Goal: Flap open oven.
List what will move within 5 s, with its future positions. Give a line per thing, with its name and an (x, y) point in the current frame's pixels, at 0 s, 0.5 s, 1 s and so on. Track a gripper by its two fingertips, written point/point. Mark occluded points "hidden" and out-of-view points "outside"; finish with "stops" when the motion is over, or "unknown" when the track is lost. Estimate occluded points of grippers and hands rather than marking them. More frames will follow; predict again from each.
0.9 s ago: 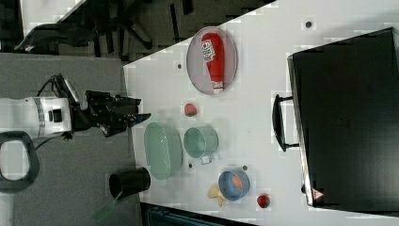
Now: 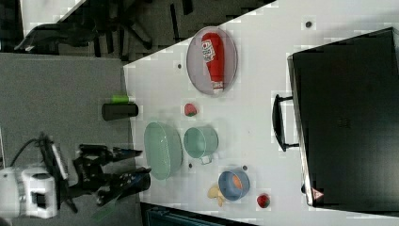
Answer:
blue oven door with black handle: (294, 121) (294, 121) (294, 121) (294, 121) (294, 121) (294, 121) (294, 121) (290, 121) (287, 121) (285, 120) (282, 120)
robot gripper: (143, 152)/(152, 169) (166, 148)/(173, 159) (190, 143)/(195, 150) (230, 139)/(236, 141) (277, 135)/(282, 134) (287, 131)/(293, 128) (289, 128)/(294, 126) (281, 125)/(285, 123) (275, 124)/(279, 123) (272, 125)/(275, 124) (266, 127)/(268, 126)

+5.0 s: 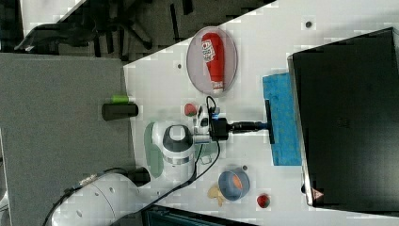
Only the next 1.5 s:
robot gripper: (269, 127)/(271, 125) (234, 126)/(237, 128) (200, 126)/(203, 130) (181, 126)/(185, 131)

